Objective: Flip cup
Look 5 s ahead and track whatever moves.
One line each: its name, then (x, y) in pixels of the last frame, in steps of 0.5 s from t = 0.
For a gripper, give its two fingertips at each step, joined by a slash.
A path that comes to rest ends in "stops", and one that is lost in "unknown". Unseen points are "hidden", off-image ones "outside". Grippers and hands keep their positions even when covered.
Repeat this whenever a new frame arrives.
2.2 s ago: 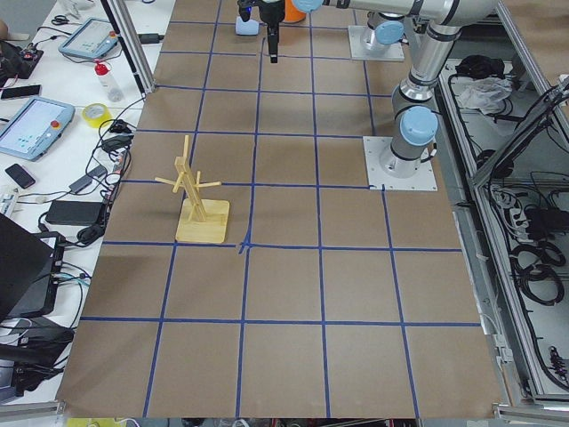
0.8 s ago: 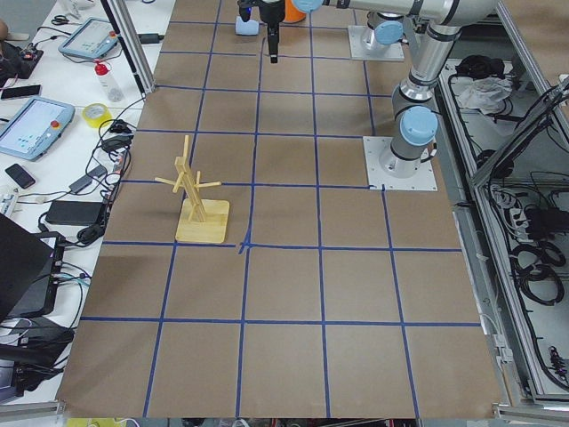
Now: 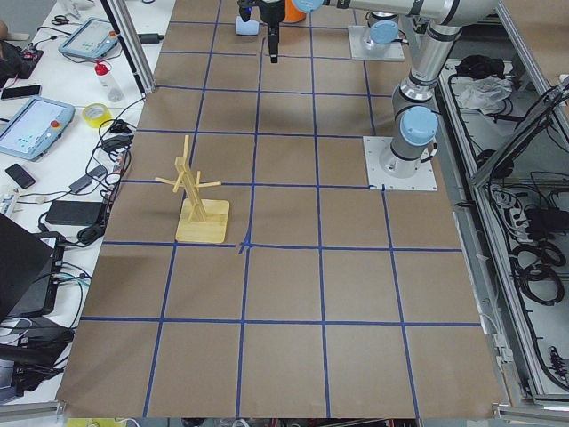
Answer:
robot's right gripper: outside (234, 14)/(237, 3) (236, 21)/(239, 10) (240, 28)/(242, 17) (242, 32)/(243, 20) (242, 33)/(244, 21) (241, 33)/(243, 21) (239, 34)/(242, 23) stops

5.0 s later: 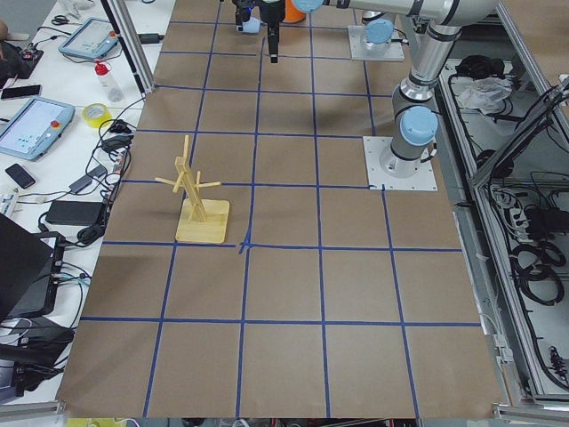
light blue cup: (249, 25) (250, 29) (250, 34) (251, 40) (251, 53) (252, 65) (253, 77) (253, 82) (254, 88) (255, 91) (255, 93)
robot's right gripper: (242, 31)/(243, 27) (244, 28)/(245, 25) (244, 34)/(243, 31) (250, 50)/(245, 47) (255, 65)/(249, 62) (255, 75)/(249, 73) (256, 84)/(249, 84) (257, 93)/(250, 92) (258, 97)/(251, 96) stops

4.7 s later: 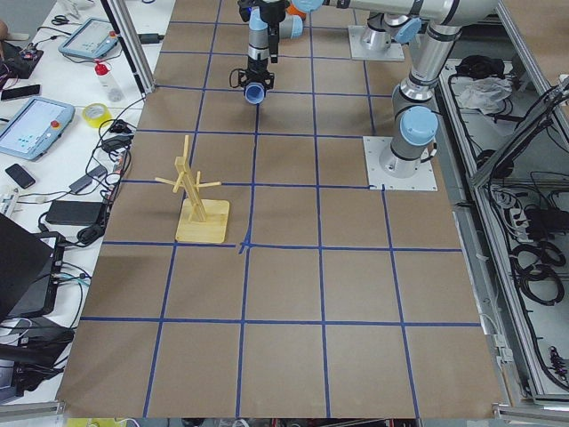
robot's left gripper: (275, 64)/(275, 47) (275, 64)/(275, 47) (275, 64)/(275, 47) (275, 64)/(275, 47) (275, 64)/(275, 47) (274, 63)/(274, 47) (263, 66)/(263, 49) (253, 81)/(254, 64) (251, 104)/(252, 87) (253, 101)/(253, 80) (252, 99)/(250, 77)
robot's right gripper: (259, 99)/(252, 99) (261, 101)/(254, 100) (261, 102)/(254, 101) (261, 103)/(251, 102) (268, 103)/(248, 101) (267, 101)/(247, 100) (263, 88)/(242, 85) (262, 59)/(241, 55) (266, 30)/(247, 23) (274, 2)/outside outside

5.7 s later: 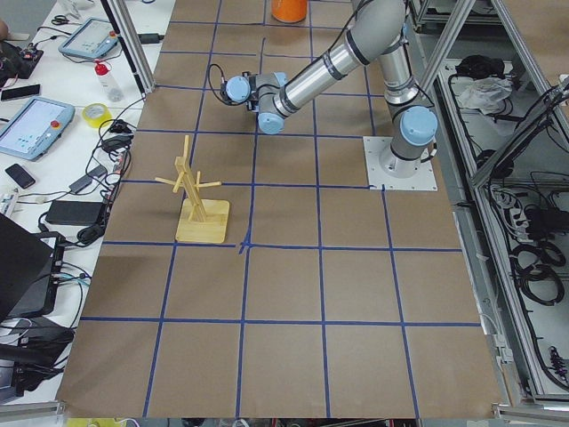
light blue cup: (255, 98) (247, 91) (236, 93) (221, 114) (212, 130) (212, 140) (214, 146) stops
robot's left gripper: (254, 102)/(251, 83) (249, 88)/(248, 84) (232, 77)/(231, 75) (215, 101)/(215, 100) (209, 125)/(209, 124) (208, 135)/(208, 134) (213, 138)/(214, 136) (212, 139)/(214, 127) (222, 114)/(225, 96) (259, 74)/(262, 56) (282, 61)/(285, 43)

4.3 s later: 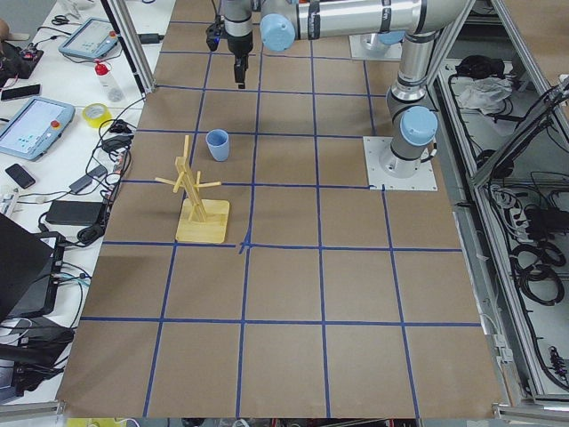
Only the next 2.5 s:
robot's left gripper: (243, 88)/(245, 70) (278, 63)/(281, 46) (280, 59)/(284, 42) (267, 61)/(270, 45) stops

